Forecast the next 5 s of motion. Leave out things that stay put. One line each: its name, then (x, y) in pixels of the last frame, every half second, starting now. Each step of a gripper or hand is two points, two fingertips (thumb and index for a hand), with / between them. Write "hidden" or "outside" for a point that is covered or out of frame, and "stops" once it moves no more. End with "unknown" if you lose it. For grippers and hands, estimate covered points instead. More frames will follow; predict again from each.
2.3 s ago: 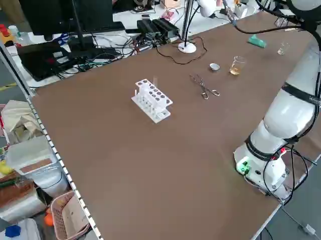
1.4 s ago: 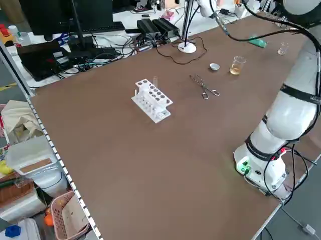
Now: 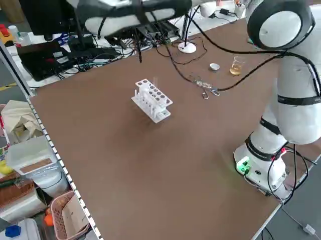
left gripper: (128, 17)/(140, 26) (133, 35)/(145, 44) (137, 53)/(150, 63) (142, 71)/(154, 82) (146, 75)/(158, 86) (148, 78)/(159, 87) (150, 79)/(160, 87) (152, 80)/(159, 86) (153, 81)/(157, 84) (154, 78)/(158, 81) (154, 73)/(158, 76)
right gripper: outside outside outside (286, 40)/(296, 47) (284, 41)/(294, 48) (282, 43)/(292, 50) (280, 45)/(291, 51) (278, 46)/(289, 52) (277, 47)/(287, 53) stops

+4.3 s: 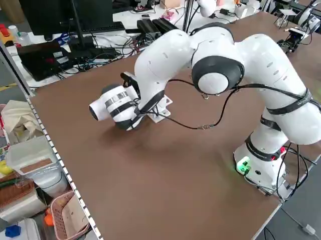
glass test tube: hidden hidden hidden hidden hidden hidden hidden hidden (186, 52) (195, 53) (208, 54)
cream cloth bag: (21, 121) (21, 121) (21, 121) (21, 121) (21, 121) (21, 121) (19, 119) (15, 116) (11, 114) hidden hidden
left gripper: (153, 80)/(157, 83) (154, 75)/(158, 78) (155, 70)/(159, 73) (155, 66)/(159, 69) (155, 61)/(159, 64) (155, 55)/(159, 58) (162, 51)/(166, 53) (173, 48)/(177, 51) (184, 46)/(188, 48) (197, 46)/(200, 48) (210, 47)/(213, 49)
right gripper: (276, 47)/(286, 53) (278, 47)/(286, 53) (279, 47)/(286, 52) (280, 47)/(286, 51) (280, 46)/(286, 51) (278, 45)/(285, 50) (273, 45)/(279, 50) (266, 46)/(272, 51) (259, 47)/(264, 52) (255, 47)/(261, 53) (253, 48)/(258, 53)

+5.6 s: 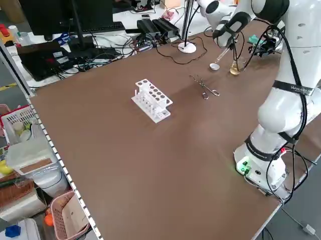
glass test tube: (222, 55) (224, 56) (225, 57) (226, 58) (227, 57) (229, 57) (229, 57) (230, 57) (231, 56) stops
left gripper: (226, 48)/(229, 50) (227, 50)/(231, 52) (229, 52)/(232, 54) (231, 53)/(234, 56) stops

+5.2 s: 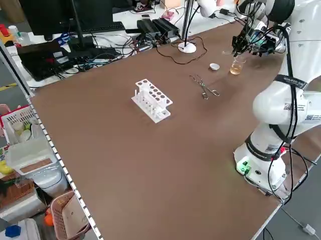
glass test tube: (232, 53) (232, 55) (232, 55) (233, 55) (234, 54) (234, 52) (229, 49) (216, 45) hidden hidden hidden
left gripper: (233, 52)/(235, 56) (234, 53)/(236, 57) (234, 53)/(235, 58) (234, 53)/(234, 58) (235, 53)/(235, 57) (234, 51)/(235, 56) (229, 48)/(231, 53) (217, 43)/(219, 48) (202, 36)/(205, 41) (185, 29)/(188, 32) (167, 21)/(171, 24)

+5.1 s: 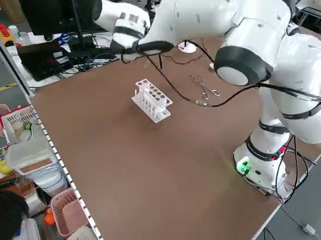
glass test tube: hidden hidden hidden hidden hidden hidden (157, 79) (157, 81) (156, 85) stops
orange-red tomato: (50, 220) (50, 220) (50, 220) (50, 220) (54, 218) (65, 215) (76, 212) (81, 211) (81, 211) (78, 206) (77, 204)
left gripper: (164, 20)/(168, 23) (159, 35)/(163, 38) (158, 48)/(162, 50) (157, 58)/(161, 60) (156, 63)/(161, 66) (156, 67)/(161, 70) (156, 71)/(161, 74) (156, 76)/(160, 78) (155, 80)/(159, 83) (154, 81)/(159, 84) (152, 80)/(160, 86)
right gripper: (248, 49)/(252, 55) (248, 49)/(252, 55) (247, 50)/(251, 56) (247, 50)/(250, 57) (246, 51)/(249, 58) (246, 52)/(249, 59) stops
hand on the right: outside outside outside (59, 226)/(68, 228) (55, 225)/(64, 228) (53, 218)/(60, 220) (50, 210)/(56, 213) (55, 210)/(60, 212) (64, 214)/(71, 215) (60, 204)/(67, 202) (59, 194)/(67, 192)

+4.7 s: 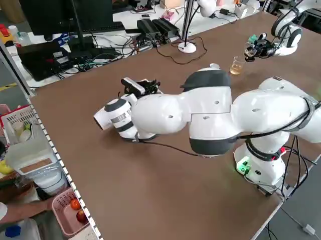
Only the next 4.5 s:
left gripper: (154, 82)/(160, 85) (150, 80)/(160, 86) (145, 76)/(159, 86) (141, 63)/(154, 72) (146, 28)/(159, 35) (153, 9)/(164, 15) (160, 13)/(167, 18) (165, 16)/(170, 20) (162, 16)/(168, 20) (160, 15)/(165, 20)
right gripper: (245, 53)/(247, 61) (244, 53)/(247, 60) (244, 52)/(247, 60) (245, 52)/(248, 59) (245, 50)/(248, 58) (245, 49)/(248, 57) stops
hand on the right: (56, 198)/(64, 195) (61, 192)/(68, 191) (63, 185)/(71, 185) (60, 178)/(67, 178) (64, 182)/(71, 183) (64, 187)/(71, 188) (58, 194)/(64, 194) (53, 199)/(59, 198) outside outside

